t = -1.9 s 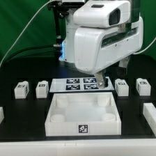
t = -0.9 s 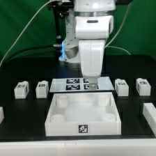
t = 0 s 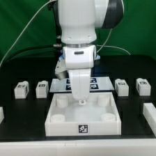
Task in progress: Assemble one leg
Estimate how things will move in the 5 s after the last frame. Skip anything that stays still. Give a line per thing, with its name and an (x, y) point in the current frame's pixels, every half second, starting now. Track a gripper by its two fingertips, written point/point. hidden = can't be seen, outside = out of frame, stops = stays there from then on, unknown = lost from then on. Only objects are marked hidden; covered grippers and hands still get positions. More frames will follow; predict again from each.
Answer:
white square tabletop: (83, 114) (83, 114) (83, 114) (89, 116) (100, 118) (111, 121) (116, 122) stops
gripper: (82, 104)/(82, 93) (82, 99)/(82, 97) (82, 99)/(82, 98) (93, 103)/(93, 102) (109, 108)/(108, 107) (109, 108)/(109, 107) (110, 114)/(107, 102) (110, 114)/(107, 102) (113, 96)/(116, 86) (138, 81)/(154, 75) (137, 81)/outside

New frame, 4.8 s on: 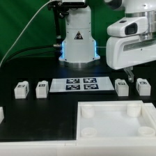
white table leg with tags: (143, 87) (143, 87) (143, 87) (143, 87) (143, 87) (143, 87) (143, 87) (143, 87) (143, 75) (138, 58) (134, 52)
gripper: (136, 81)/outside (138, 81)/outside (136, 81)/outside (134, 79)/(155, 77) (134, 84)/(155, 83) (133, 86)/(154, 85) (139, 85)/(148, 85) (139, 85)/(148, 85) (138, 76)/(148, 75) (127, 51)/(139, 49) (129, 50)/(141, 48)

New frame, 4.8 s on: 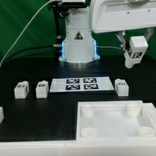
white table leg with tags: (136, 51) (133, 54) (131, 59) (133, 71) (147, 101) (151, 109) (148, 115) (148, 117) stops
gripper: (129, 49)/(140, 47) (123, 44)/(137, 43) (122, 47)/(137, 46) (123, 67)/(137, 65) (141, 100)/(155, 98) (140, 105)/(155, 103) (138, 110)/(152, 108) (139, 114)/(152, 111) (130, 116)/outside (129, 117)/outside (130, 104)/outside

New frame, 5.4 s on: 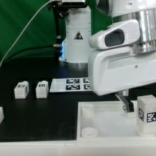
gripper: (132, 111)/outside (135, 113)/outside (141, 112)/(155, 107) (139, 109)/(154, 112) (144, 107)/(154, 113) (150, 107)/(154, 115) (140, 106)/outside (133, 113)/outside (143, 112)/outside (145, 112)/(155, 117) (143, 112)/outside

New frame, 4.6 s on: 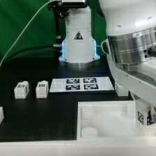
white table leg with tags: (147, 118) (148, 118) (148, 118) (148, 118) (148, 118) (148, 119) (149, 119) (149, 119) (149, 119) (150, 119) (149, 119)
gripper: (145, 112)/(154, 118) (139, 110)/outside (133, 114)/outside (133, 118)/outside (139, 115)/(155, 115) (139, 113)/(150, 118) (142, 111)/(147, 118) (138, 109)/outside (136, 113)/outside (143, 113)/outside (141, 111)/(155, 115)

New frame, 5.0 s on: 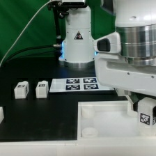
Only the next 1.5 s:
gripper: (141, 111)/(155, 115) (144, 109)/(150, 117) (148, 108)/(148, 117) (151, 103)/(150, 121)

